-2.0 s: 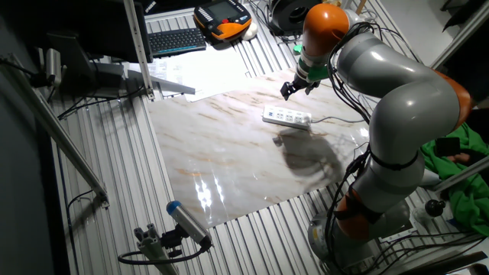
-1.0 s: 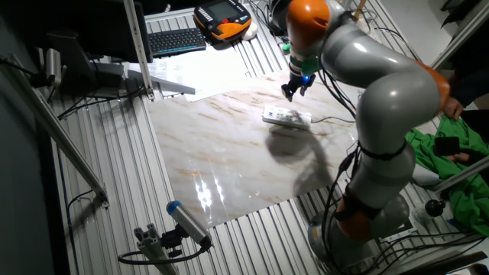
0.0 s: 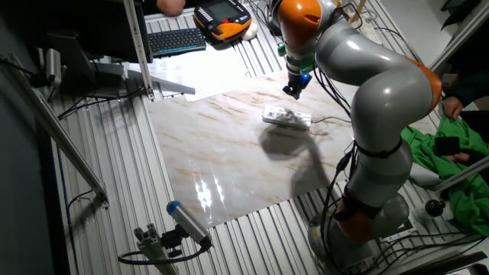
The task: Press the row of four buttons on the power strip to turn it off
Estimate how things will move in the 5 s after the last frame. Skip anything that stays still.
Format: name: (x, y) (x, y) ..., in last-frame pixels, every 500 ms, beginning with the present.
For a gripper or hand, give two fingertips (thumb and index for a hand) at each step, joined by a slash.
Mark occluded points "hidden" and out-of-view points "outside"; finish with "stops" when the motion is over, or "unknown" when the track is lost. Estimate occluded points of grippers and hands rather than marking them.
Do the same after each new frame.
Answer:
middle human hand: (455, 118)/(449, 116) (455, 118)/(449, 116) (455, 118)/(449, 116) (455, 118)/(449, 116) (455, 118)/(449, 116) (455, 117)/(449, 115) (453, 116)/(447, 115) (452, 113)/(446, 113) (453, 111)/(447, 113) (443, 136)/(437, 141) (443, 137)/(436, 144)

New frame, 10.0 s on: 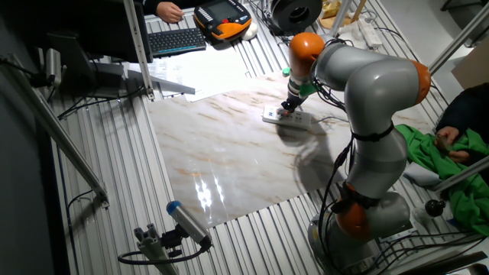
gripper: (291, 110)/(291, 110) (289, 112)/(289, 112) (288, 112)/(288, 112) (284, 108)/(284, 108) (281, 109)/(281, 109) (280, 110)/(280, 110) (281, 109)/(281, 109) (281, 109)/(281, 109) (282, 109)/(282, 109) (281, 109)/(281, 109) (272, 107)/(272, 107)

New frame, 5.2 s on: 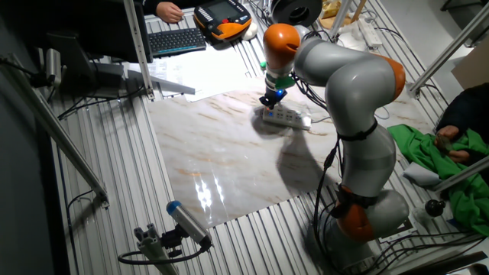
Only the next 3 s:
human hand on the left: (183, 13)/(180, 18) (183, 13)/(180, 18) (183, 13)/(180, 18) (183, 14)/(180, 19) (184, 19)/(182, 29) (190, 26)/(189, 36) (190, 25)/(191, 36)

